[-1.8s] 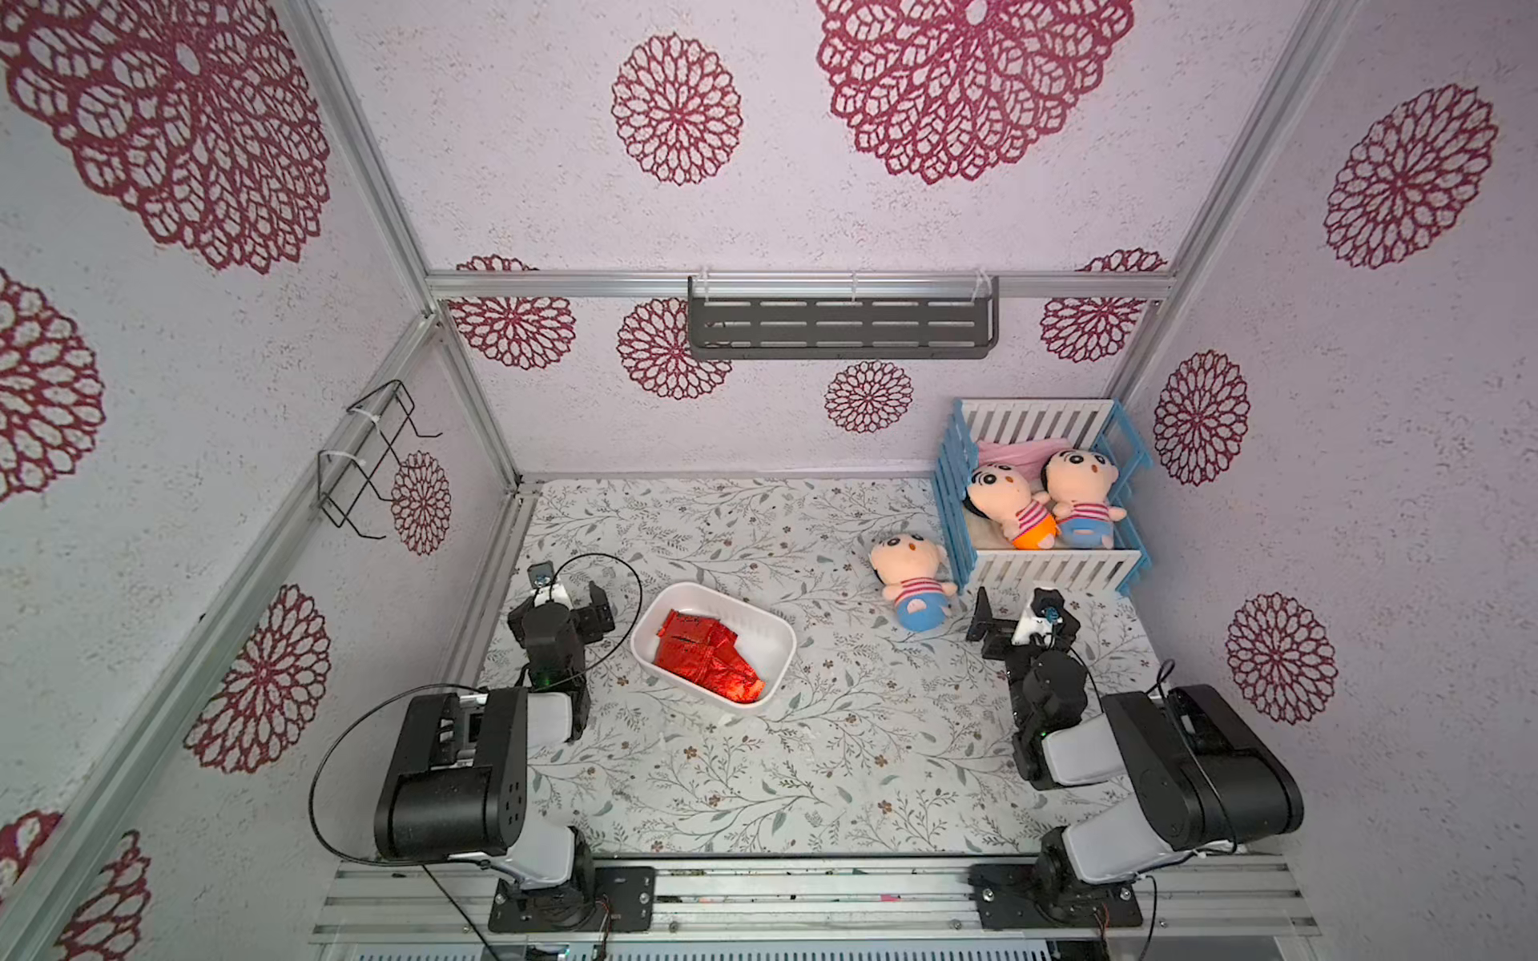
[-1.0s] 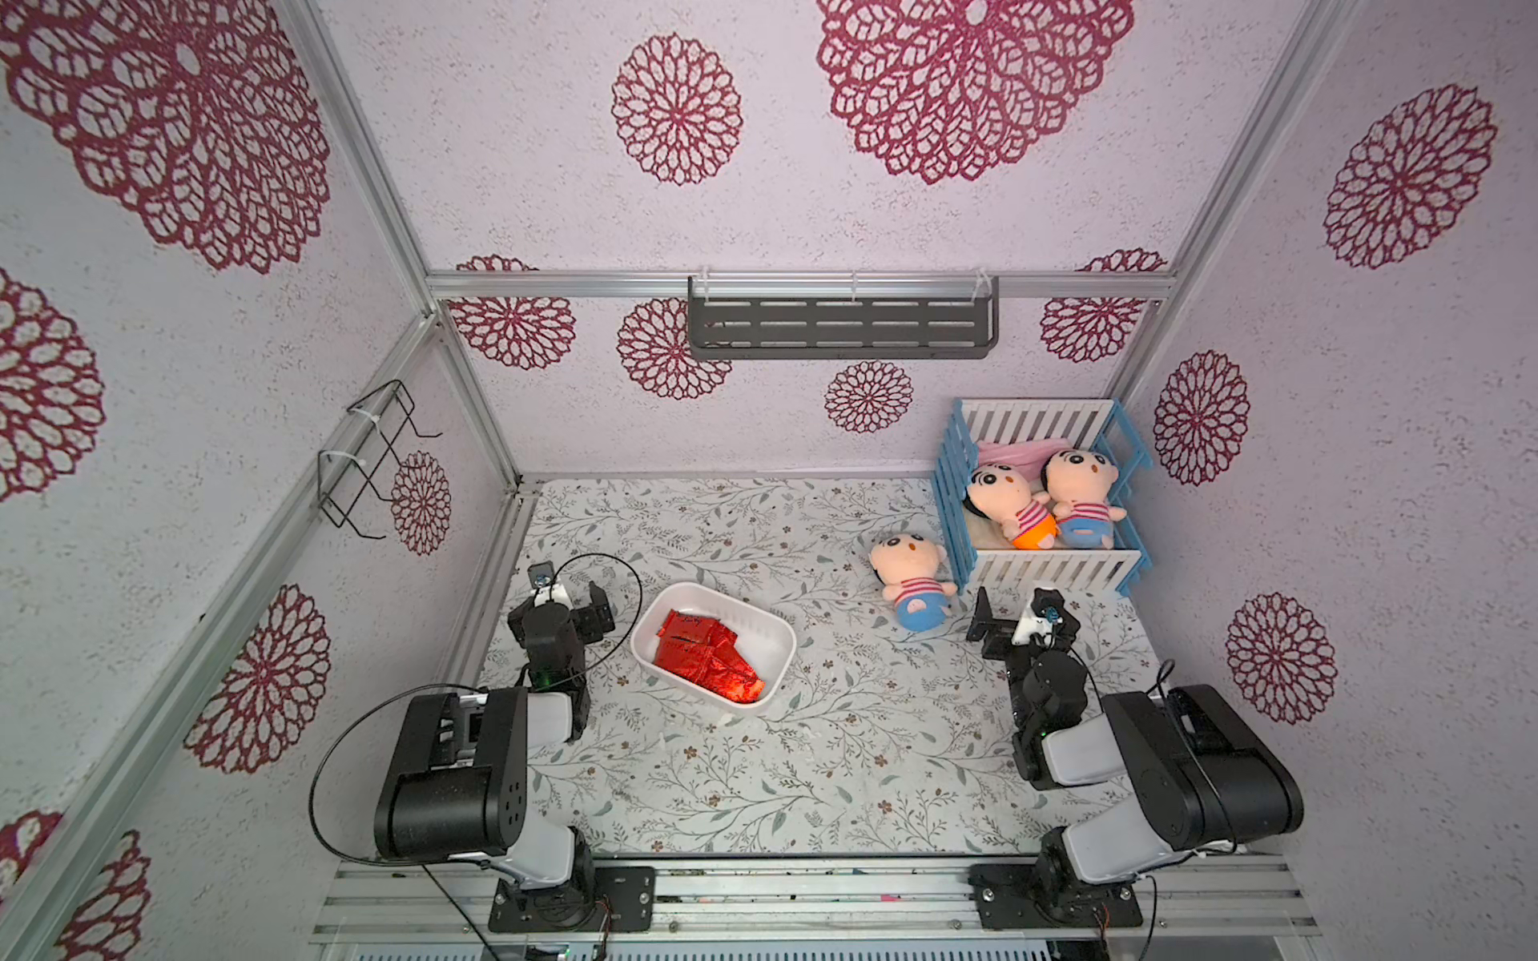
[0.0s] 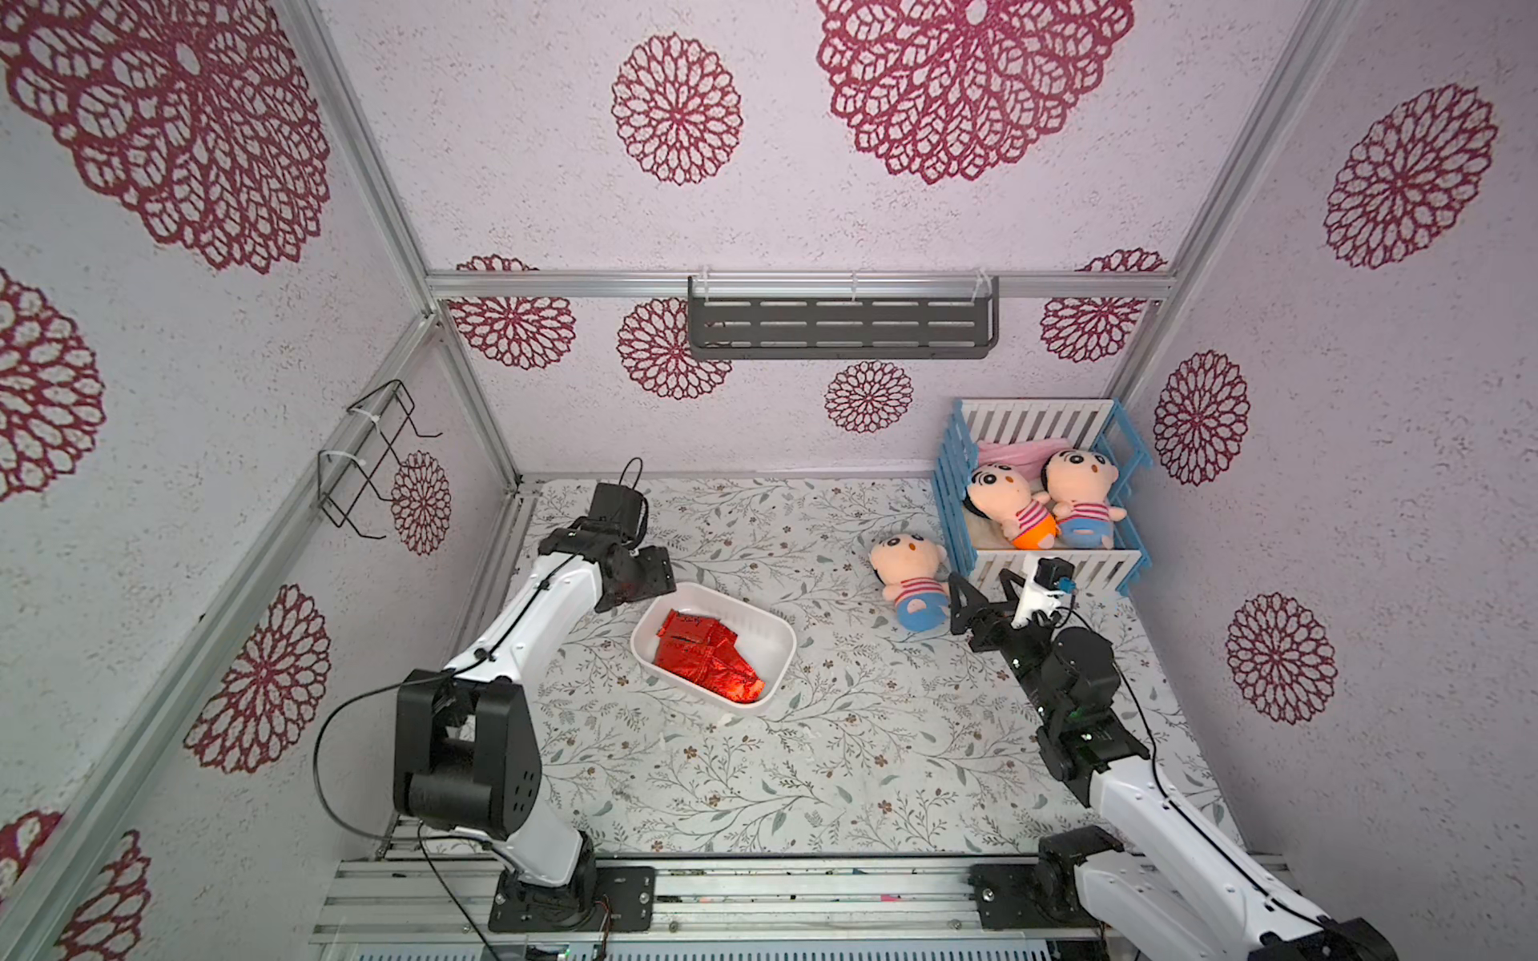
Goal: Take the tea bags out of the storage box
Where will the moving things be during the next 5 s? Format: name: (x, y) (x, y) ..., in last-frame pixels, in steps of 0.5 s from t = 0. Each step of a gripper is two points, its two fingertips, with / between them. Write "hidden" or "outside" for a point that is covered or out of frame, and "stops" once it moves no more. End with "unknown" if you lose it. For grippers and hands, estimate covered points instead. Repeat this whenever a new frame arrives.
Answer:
white storage box: (714, 646) (714, 646) (728, 613) (721, 633) (714, 653) (711, 659) (714, 658) (717, 655) (723, 651) (729, 644) (732, 639)
red tea bag: (692, 632) (692, 632) (699, 617) (694, 629) (689, 641) (687, 646) (687, 646) (687, 650) (696, 651) (709, 653) (773, 615)
red tea bag: (687, 658) (687, 658) (704, 639) (706, 660) (708, 681) (709, 690) (711, 690) (720, 684) (729, 679) (736, 673) (736, 666)
red tea bag: (735, 675) (735, 675) (757, 634) (753, 646) (749, 658) (747, 661) (747, 661) (744, 657) (745, 653) (752, 644) (760, 635)
robot's left gripper: (621, 593)/(665, 579) (635, 623)/(668, 618) (653, 621)/(659, 620) (652, 635)/(656, 635) (632, 663)/(636, 662) (631, 660)/(635, 660) (632, 660)/(636, 660) (634, 662)/(638, 662) (647, 668)/(651, 667) (653, 654)/(657, 654) (653, 650)/(657, 649)
robot's right gripper: (951, 576)/(1000, 573) (942, 598)/(985, 593) (938, 602)/(979, 597) (885, 606)/(915, 598) (701, 642)/(718, 634) (692, 635)/(709, 632) (690, 643)/(699, 642) (694, 643)/(696, 643) (710, 652)/(711, 652) (717, 647)/(718, 647) (772, 614)/(773, 614)

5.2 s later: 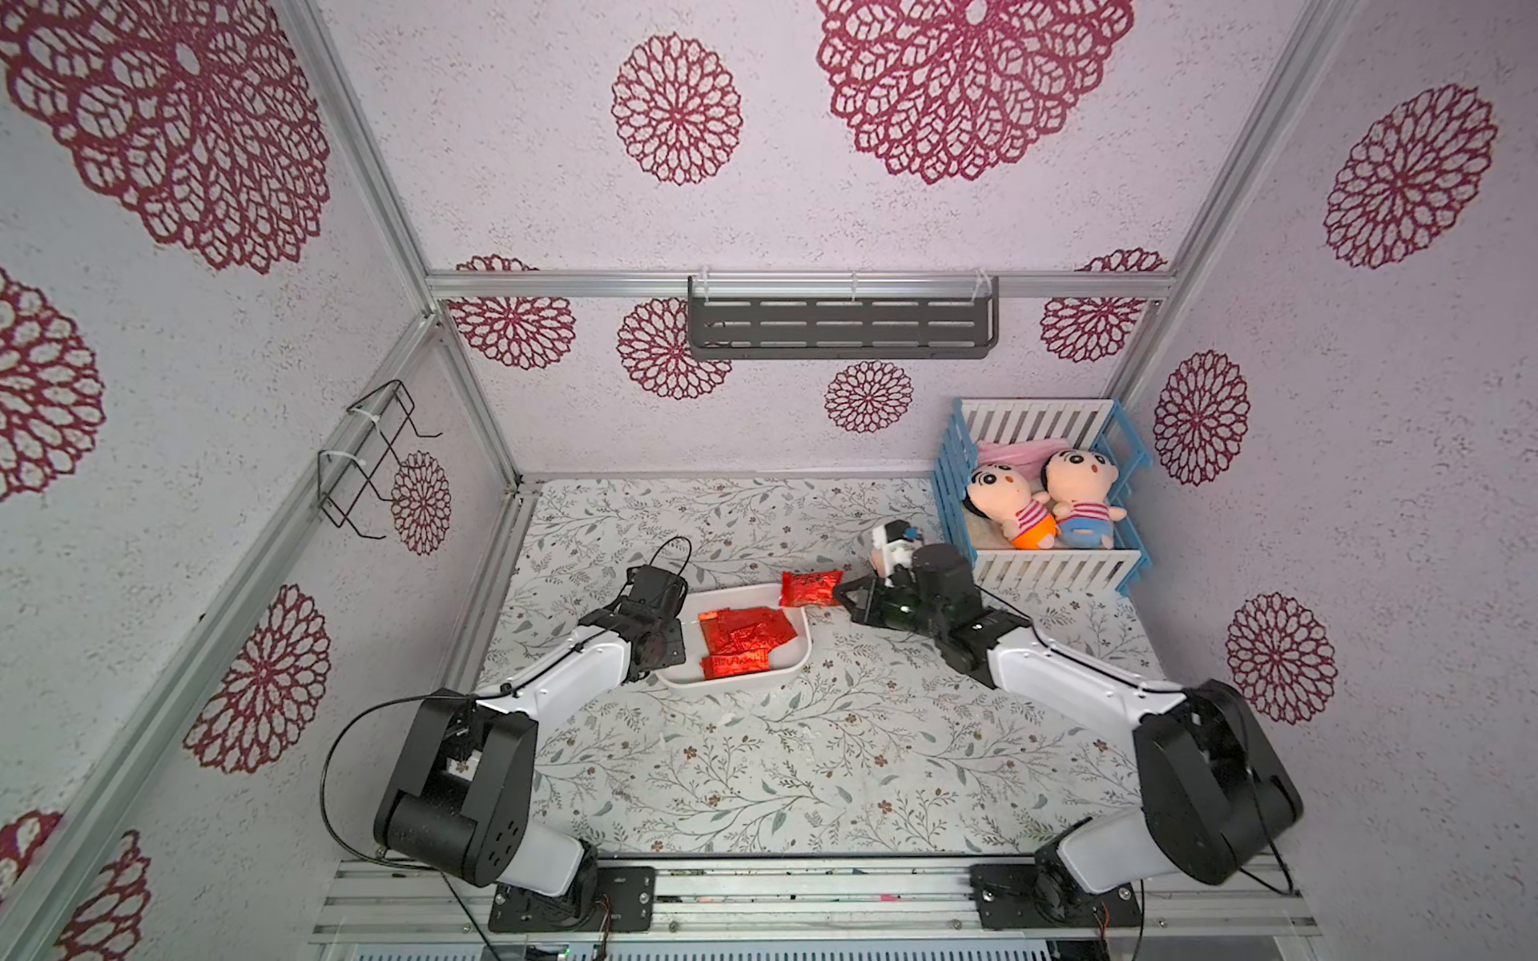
red tea bag: (812, 589) (894, 639) (869, 673) (857, 673) (862, 673) (863, 679) (869, 690) (875, 697) (863, 699) (865, 709) (868, 692)
robot's right gripper: (835, 591)/(836, 591) (918, 648)/(919, 648) (889, 680)/(894, 684) (867, 667)/(891, 672) (848, 655)/(890, 644) (830, 668)/(864, 650) (832, 695)/(870, 677) (829, 699)/(874, 678) (832, 722)/(874, 694) (828, 705)/(864, 690) (844, 684)/(873, 680)

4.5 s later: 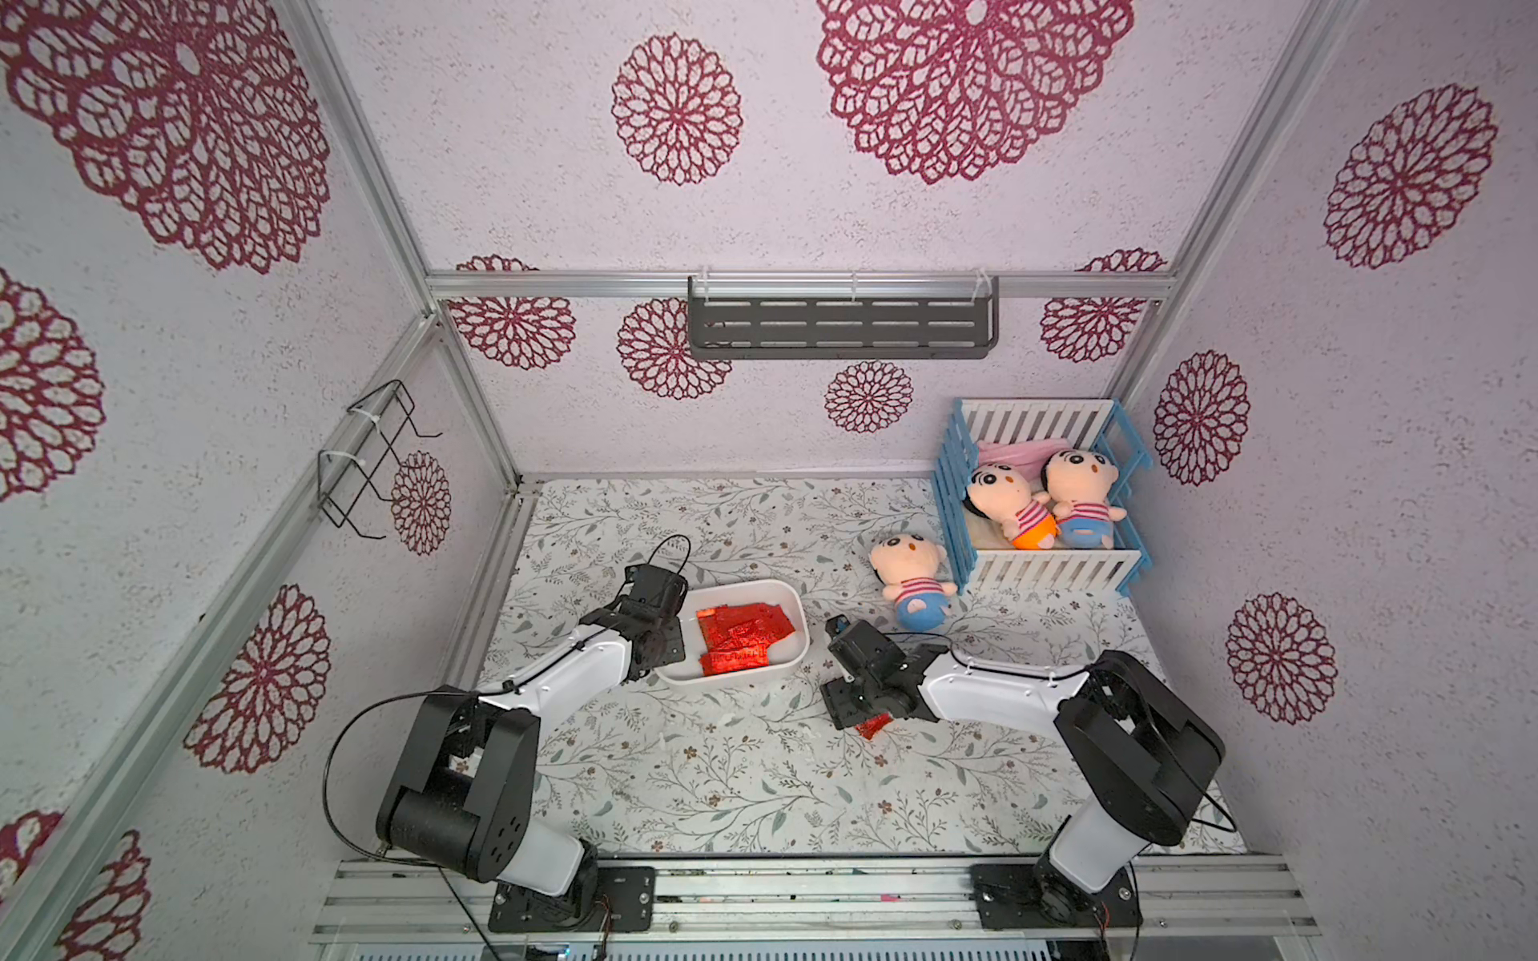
red tea bag: (865, 709) (868, 692) (872, 676) stops
robot's right gripper: (828, 705)/(864, 690) (844, 684)/(873, 680) (853, 659)/(883, 662) (846, 655)/(886, 661) (806, 611)/(843, 611) (714, 608)/(746, 601) (717, 626)/(749, 616) (720, 634)/(754, 624) (732, 627)/(762, 614) (736, 647)/(757, 629) (737, 660)/(755, 644)

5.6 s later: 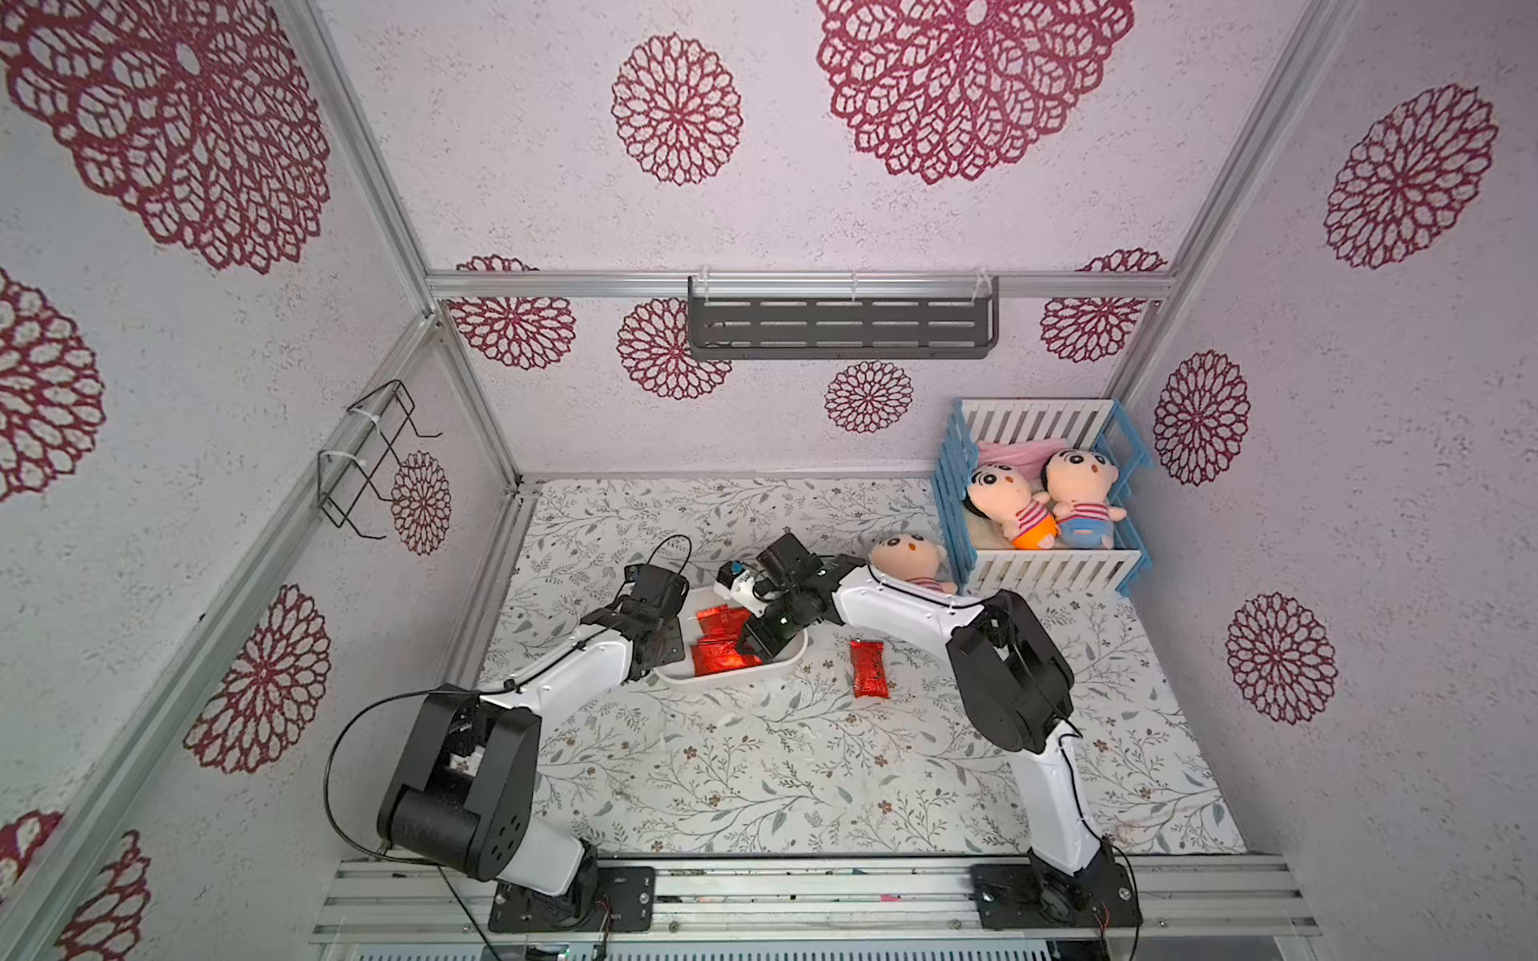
red tea bag: (726, 653) (769, 605) (904, 625) (916, 682) (917, 678) stops
robot's right gripper: (739, 647)/(740, 646) (785, 603)/(786, 603) (919, 637)/(920, 637) (929, 689)/(930, 690) (934, 689)/(934, 690) (929, 687)/(930, 688) (925, 683)/(925, 684) (924, 682)/(924, 688) (924, 673)/(924, 694) (925, 668)/(925, 691) (936, 656)/(935, 679)

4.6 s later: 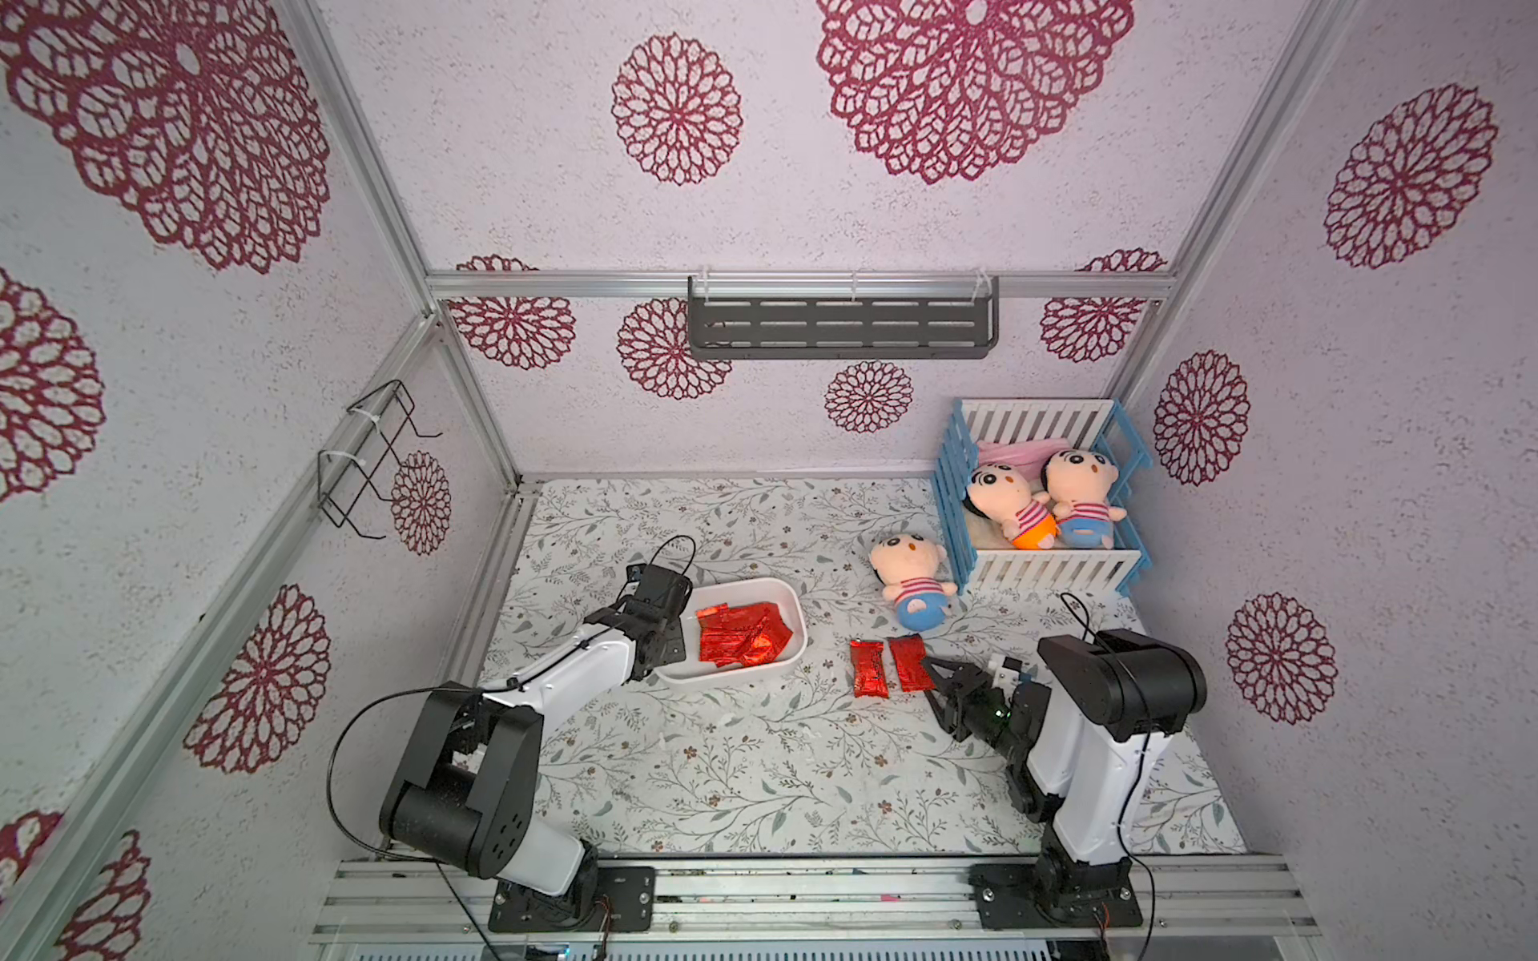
robot's right gripper: (925, 668)/(925, 691) (939, 649)/(938, 673) (941, 679)/(948, 707) (934, 675)/(946, 702) (925, 676)/(939, 701) (925, 674)/(945, 697) (921, 659)/(944, 676) (914, 667)/(937, 683) (838, 612)/(864, 613) (741, 603)/(770, 596) (742, 625)/(770, 617)

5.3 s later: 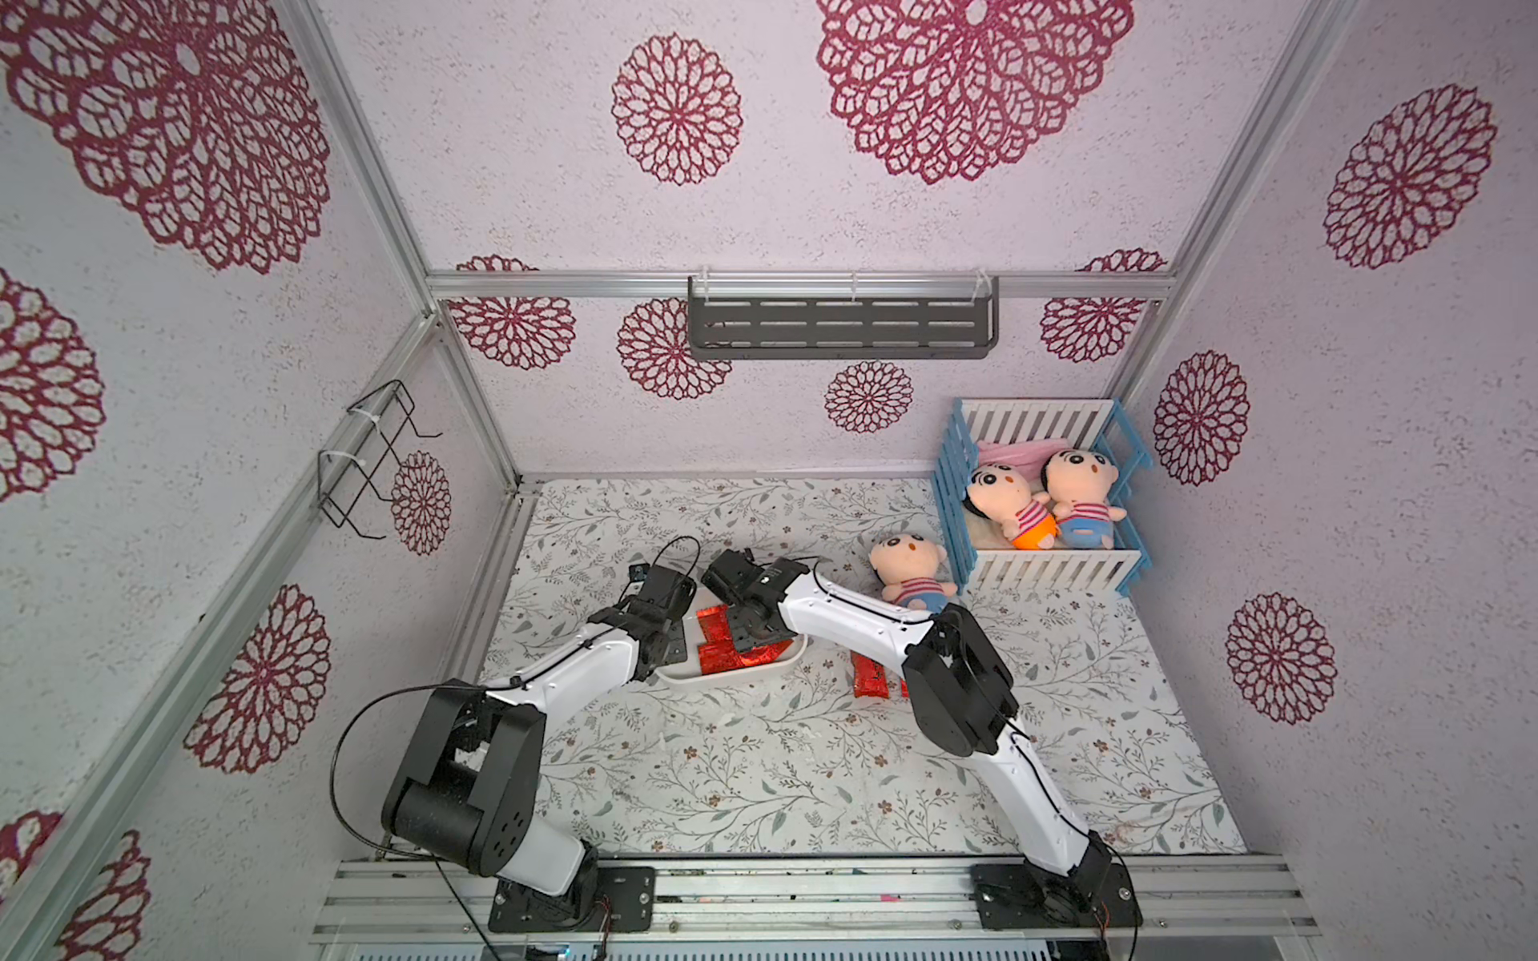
red tea bag: (764, 644) (764, 644) (761, 641) (782, 631) (893, 638) hidden hidden hidden (954, 663) stops
robot's right gripper: (746, 632)/(777, 623) (746, 637)/(779, 628) (757, 629)/(759, 628) (758, 601)/(760, 601) (902, 598)/(903, 598) (951, 643)/(952, 643) (950, 637)/(951, 637) (945, 643)/(950, 636) (920, 644)/(951, 617) (944, 638)/(987, 642) (946, 650)/(985, 657)

